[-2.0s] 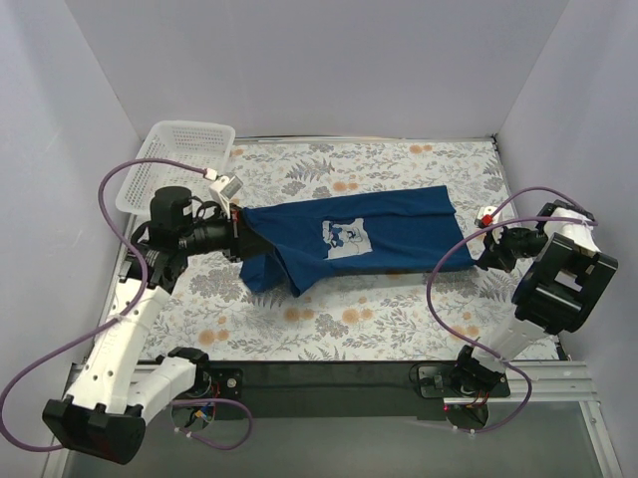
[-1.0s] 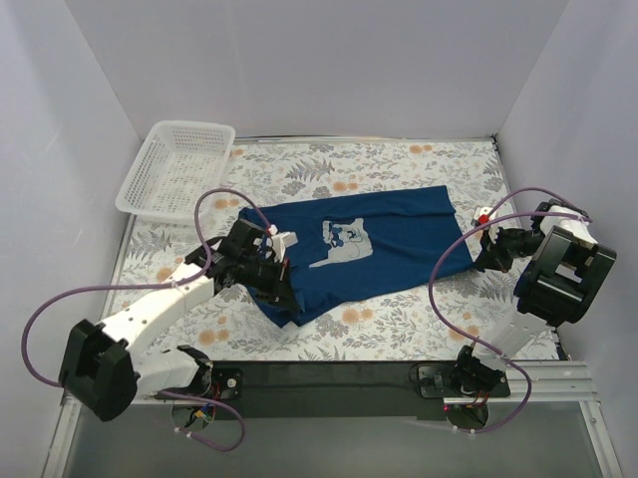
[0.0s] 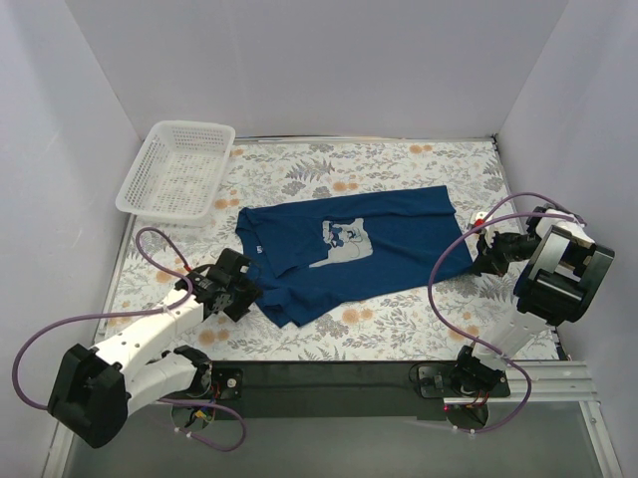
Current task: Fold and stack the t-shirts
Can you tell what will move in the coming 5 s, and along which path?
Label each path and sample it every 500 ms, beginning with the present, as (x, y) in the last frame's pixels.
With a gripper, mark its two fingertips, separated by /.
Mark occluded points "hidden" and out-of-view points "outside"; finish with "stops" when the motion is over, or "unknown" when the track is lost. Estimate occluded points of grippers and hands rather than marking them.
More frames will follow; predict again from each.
robot's left gripper: (247, 309)/(258, 296) (251, 302)/(258, 292) (246, 299)/(248, 297) (229, 309)/(244, 294) (245, 303)/(264, 290) (252, 312)/(263, 304) (272, 283)/(275, 281) (280, 275)/(295, 267) (252, 263)/(269, 260) (250, 281)/(265, 282) (252, 287)/(265, 287)

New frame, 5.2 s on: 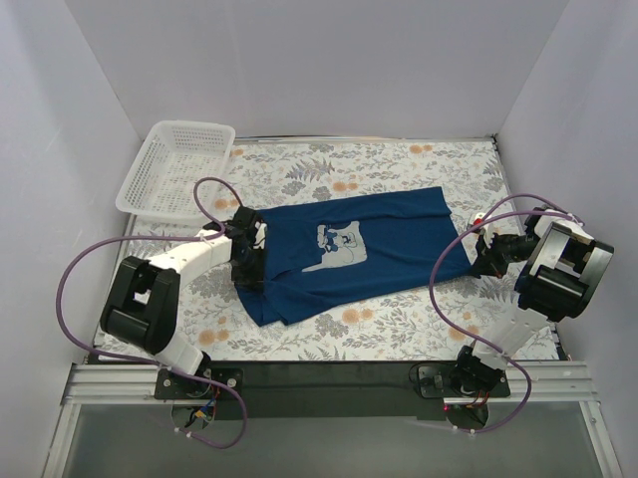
navy blue t-shirt: (345, 251) (347, 248) (349, 244) (347, 241) stops
robot's left gripper: (254, 291)/(263, 291) (264, 271)/(267, 270) (265, 252)/(267, 252) (272, 230)/(274, 229) (271, 225)/(273, 225) (270, 214)/(273, 214) (268, 214)/(271, 214) (266, 214)/(269, 214) (265, 211)/(268, 211) (263, 208)/(266, 208) (262, 204)/(265, 204)
robot's right gripper: (470, 273)/(470, 272) (470, 272)/(471, 272) (474, 262)/(474, 261) (467, 250)/(467, 250) (463, 237)/(463, 236) (448, 233)/(448, 233) (450, 229)/(450, 228) (452, 228)/(453, 228) (451, 231)/(451, 231) (458, 238)/(459, 238) (456, 240)/(457, 240)

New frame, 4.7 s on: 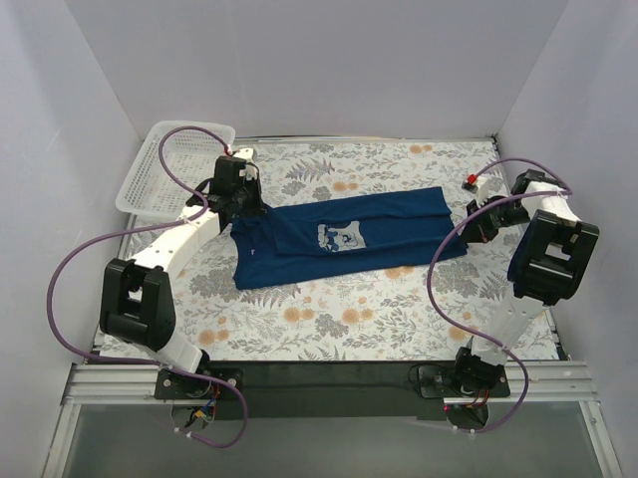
robot's left gripper: (262, 207)/(265, 207) (263, 205)/(266, 205) (266, 197)/(269, 197) (268, 196)/(270, 196) (271, 201)/(273, 201) (269, 204)/(280, 203) (242, 218)/(266, 214) (245, 269)/(261, 266) (238, 272)/(253, 269) (243, 274)/(246, 273) (241, 272)/(244, 271)

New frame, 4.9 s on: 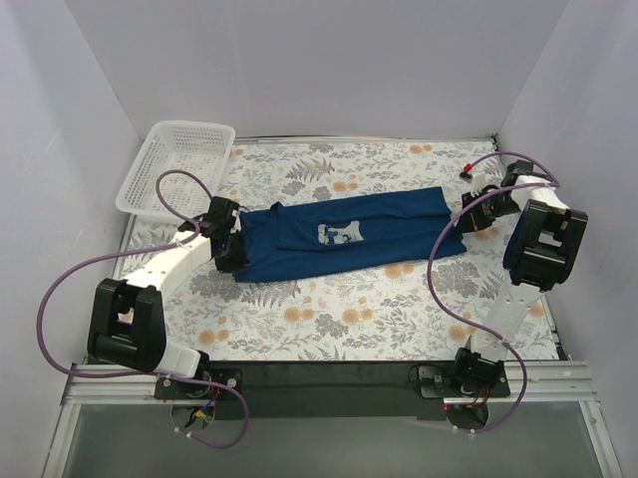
navy blue t-shirt: (347, 235) (347, 235) (347, 235) (347, 235) (354, 241) (361, 247) (360, 251) stops
robot's left gripper: (241, 272)/(245, 271) (243, 274)/(246, 274) (245, 272)/(248, 272) (246, 271)/(249, 271) (242, 268)/(245, 267) (239, 271)/(242, 271) (242, 278)/(248, 277) (218, 242)/(249, 236) (190, 240)/(227, 229) (185, 238)/(222, 226) (184, 237)/(221, 226)
robot's right gripper: (455, 232)/(456, 231) (455, 218)/(463, 215) (457, 240)/(464, 237) (456, 246)/(459, 245) (469, 250)/(470, 249) (480, 272)/(480, 272) (478, 287)/(482, 284) (445, 265)/(460, 239) (304, 264)/(303, 242) (295, 263)/(298, 247) (303, 240)/(303, 239)

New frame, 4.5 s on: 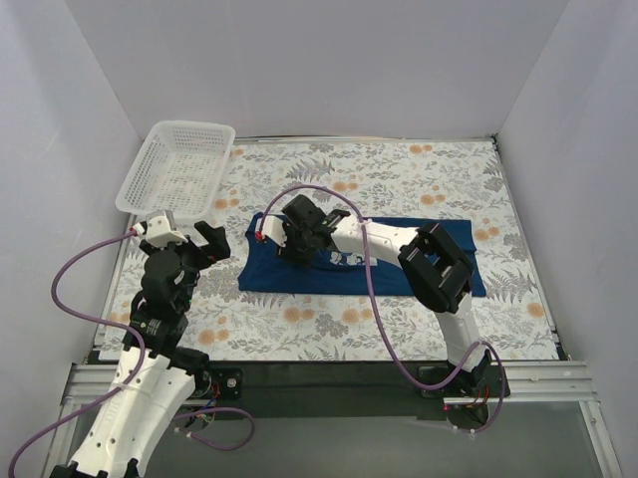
navy blue t-shirt: (360, 255) (360, 255) (360, 254) (360, 254) (360, 254) (360, 254) (360, 249) (359, 238) (358, 226) (358, 219) (358, 219)
robot's left gripper: (185, 238)/(222, 226) (184, 237)/(221, 225) (184, 237)/(221, 225) (219, 247)/(248, 239) (244, 274)/(260, 269) (247, 216)/(266, 211) (252, 220)/(266, 217) (263, 213)/(265, 213) (268, 181)/(270, 180) (264, 160)/(283, 156) (243, 196)/(265, 191)
robot's right gripper: (295, 262)/(298, 248) (306, 237)/(306, 236) (338, 223)/(349, 207) (372, 223)/(385, 206) (450, 256)/(469, 247) (456, 231)/(470, 228) (459, 225)/(473, 223) (464, 224)/(465, 224) (469, 219)/(469, 219) (472, 211)/(489, 209) (446, 268)/(457, 255)

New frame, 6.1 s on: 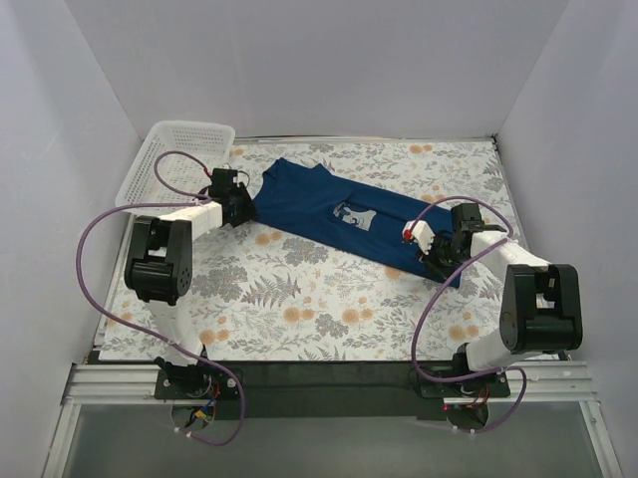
navy blue t-shirt: (358, 219) (357, 225) (356, 235) (356, 240) (356, 240) (356, 240) (359, 241) (363, 241) stops
robot's left gripper: (247, 219)/(257, 213) (249, 218)/(251, 217) (250, 210)/(252, 209) (252, 191)/(265, 187) (244, 170)/(264, 166) (280, 247)/(298, 242) (300, 258)/(316, 255) (339, 295)/(356, 295) (311, 263)/(329, 256) (272, 209)/(282, 199) (268, 192)/(271, 189)
robot's right gripper: (426, 274)/(427, 272) (427, 280)/(427, 279) (403, 316)/(402, 314) (377, 281)/(376, 259) (394, 229)/(405, 220) (406, 232)/(417, 226) (410, 242)/(415, 239) (420, 242)/(421, 242) (439, 251)/(448, 246) (439, 245)/(449, 237) (434, 247)/(443, 240)

